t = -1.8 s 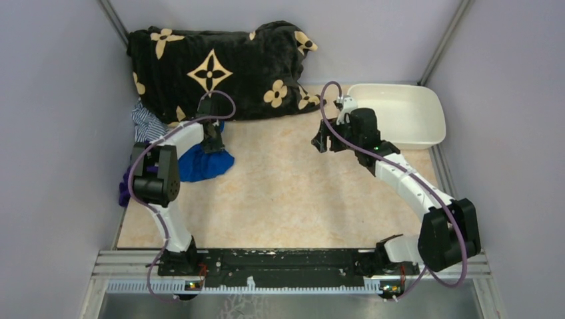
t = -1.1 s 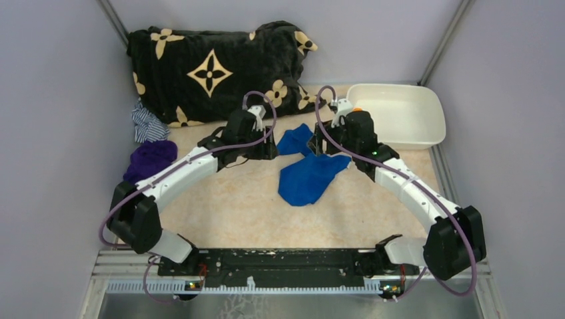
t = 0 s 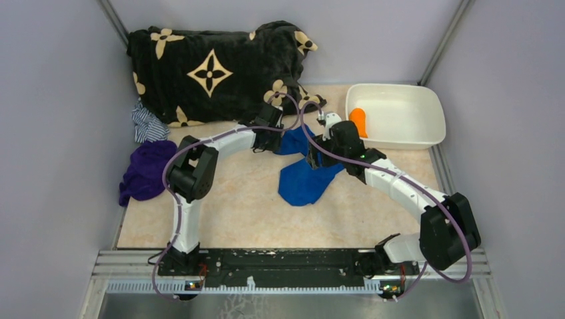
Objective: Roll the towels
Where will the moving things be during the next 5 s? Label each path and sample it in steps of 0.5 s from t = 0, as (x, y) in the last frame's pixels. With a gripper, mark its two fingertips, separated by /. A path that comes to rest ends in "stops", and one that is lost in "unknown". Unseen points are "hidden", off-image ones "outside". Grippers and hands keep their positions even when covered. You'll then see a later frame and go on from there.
blue towel: (309, 168) (309, 168) (286, 171) (275, 169) (266, 168) (267, 161) (261, 165) (261, 165) (261, 165) (263, 158) (277, 157)
robot's left gripper: (271, 148)/(279, 149) (276, 149)/(276, 149) (232, 132)/(232, 132) (215, 152)/(215, 152) (200, 153)/(200, 153) (186, 154)/(186, 154) (189, 155)/(189, 155) (190, 155)/(190, 155) (189, 156)/(189, 156) (182, 144)/(182, 144) (173, 131)/(173, 131)
robot's right gripper: (307, 159)/(323, 153) (306, 161)/(322, 155) (284, 187)/(298, 176) (276, 204)/(286, 191) (288, 187)/(288, 186) (315, 114)/(319, 113) (293, 154)/(304, 148) (301, 165)/(315, 160) (307, 156)/(314, 156) (320, 148)/(320, 148) (331, 115)/(333, 115)

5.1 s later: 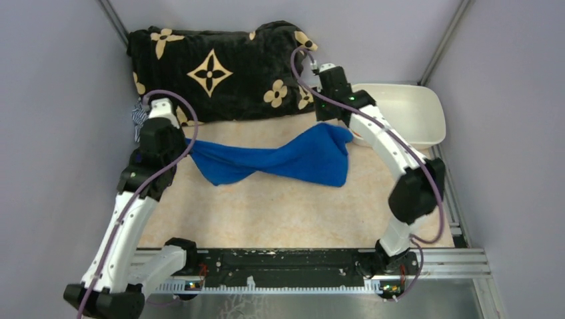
blue towel: (282, 158) (282, 170) (281, 170) (276, 166) (265, 165) (260, 166) (265, 169) (272, 174) (278, 179) stops
robot's left gripper: (182, 138)/(182, 138) (181, 151)/(181, 151) (179, 150)/(179, 150) (174, 150)/(174, 150) (164, 148)/(164, 148) (165, 151)/(165, 151) stops
robot's right gripper: (318, 115)/(324, 113) (324, 160)/(335, 157) (335, 183)/(345, 183) (346, 179)/(346, 179) (332, 153)/(343, 151) (337, 173)/(346, 172) (324, 172)/(332, 172) (332, 181)/(335, 181) (350, 202)/(355, 202) (351, 208)/(358, 210) (351, 212)/(357, 213)

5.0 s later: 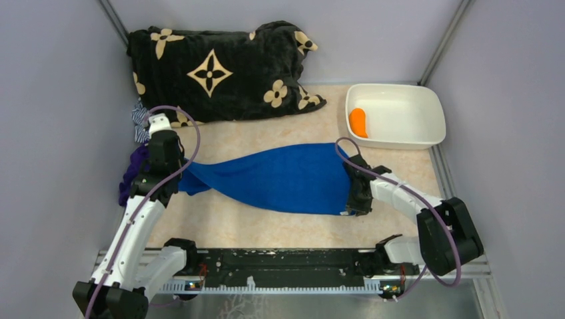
blue towel: (278, 179) (271, 174) (258, 160) (273, 148) (281, 195) (284, 192) (284, 181) stops
robot's left gripper: (169, 152)/(169, 152) (170, 152)/(170, 152) (164, 130)/(164, 130) (116, 127)/(116, 127) (178, 157)/(178, 157) (193, 153)/(193, 153) (195, 142)/(195, 142) (190, 143)/(190, 143) (193, 145)/(193, 145) (196, 137)/(196, 137) (194, 141)/(194, 141)
robot's right gripper: (351, 212)/(357, 213) (362, 205)/(362, 205) (378, 139)/(379, 139) (419, 120)/(420, 121) (381, 153)/(382, 153) (377, 156)/(377, 156) (374, 145)/(374, 145) (378, 148)/(378, 148) (383, 145)/(383, 145) stops

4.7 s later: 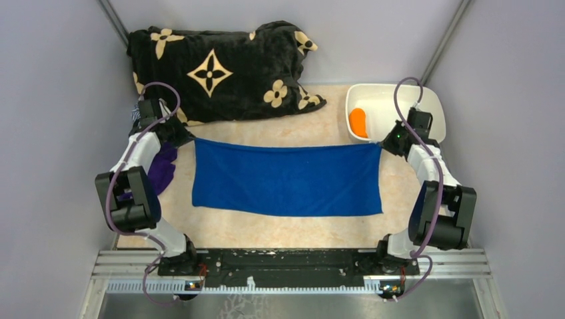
blue towel: (287, 179) (287, 179) (288, 181) (288, 181) (289, 177) (288, 182) (288, 187) stops
robot's left gripper: (194, 137)/(194, 137) (194, 144)/(194, 144) (193, 149)/(193, 149) (195, 150)/(195, 150) (194, 139)/(194, 139) (191, 153)/(191, 153) (185, 169)/(185, 169) (187, 185)/(187, 185) (191, 199)/(195, 195) (179, 186)/(189, 175) (201, 174)/(208, 168)
robot's right gripper: (381, 144)/(382, 145) (385, 144)/(386, 144) (386, 152)/(387, 152) (386, 146)/(386, 146) (386, 139)/(386, 139) (383, 159)/(383, 159) (385, 187)/(386, 187) (388, 198)/(388, 199) (382, 205)/(385, 209) (390, 175)/(406, 194) (370, 162)/(383, 176)

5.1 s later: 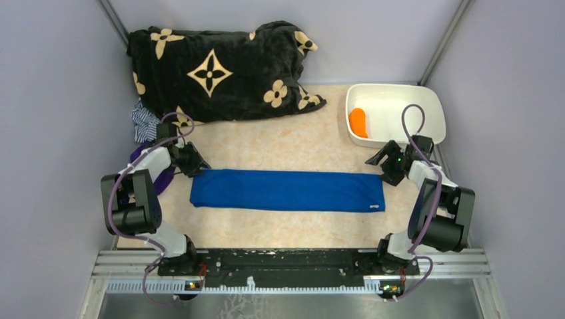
blue towel: (288, 190) (290, 183) (292, 176) (292, 175) (292, 175) (294, 175) (296, 175) (300, 177) (300, 177) (298, 178) (293, 178)
robot's left gripper: (204, 172)/(210, 167) (207, 163)/(211, 158) (197, 171)/(205, 164) (198, 185)/(202, 182) (203, 187)/(205, 185) (204, 191)/(207, 188) (202, 192)/(205, 188) (201, 192)/(205, 187) (198, 177)/(204, 171) (217, 178)/(223, 174) (204, 180)/(214, 174)
robot's right gripper: (367, 163)/(380, 176) (373, 148)/(383, 163) (367, 150)/(380, 162) (365, 171)/(379, 182) (368, 174)/(381, 186) (368, 175)/(380, 187) (373, 172)/(385, 186) (379, 171)/(391, 187) (378, 167)/(392, 181) (370, 169)/(386, 181) (377, 169)/(391, 179)

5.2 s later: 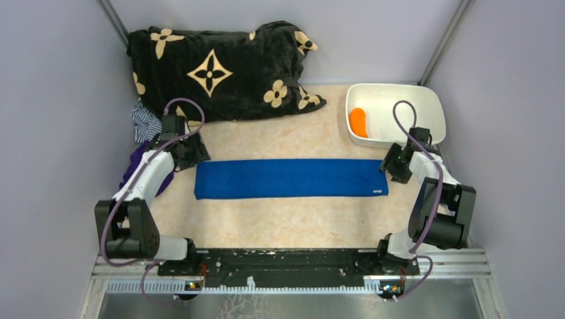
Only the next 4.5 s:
blue towel: (291, 178) (291, 178) (292, 178) (302, 179) (331, 178) (317, 178) (304, 178) (298, 178) stops
robot's left gripper: (195, 164)/(209, 158) (189, 160)/(204, 156) (187, 159)/(204, 155) (190, 160)/(206, 157) (198, 162)/(215, 159) (222, 173)/(236, 169) (240, 183)/(249, 179) (247, 183)/(250, 181) stops
robot's right gripper: (380, 172)/(392, 179) (379, 177)/(389, 181) (380, 180)/(384, 181) (398, 181)/(399, 181) (430, 163)/(431, 163) (342, 149)/(343, 149) (303, 155)/(303, 155) (277, 161)/(277, 161) (261, 166)/(261, 166) (257, 173)/(258, 173)

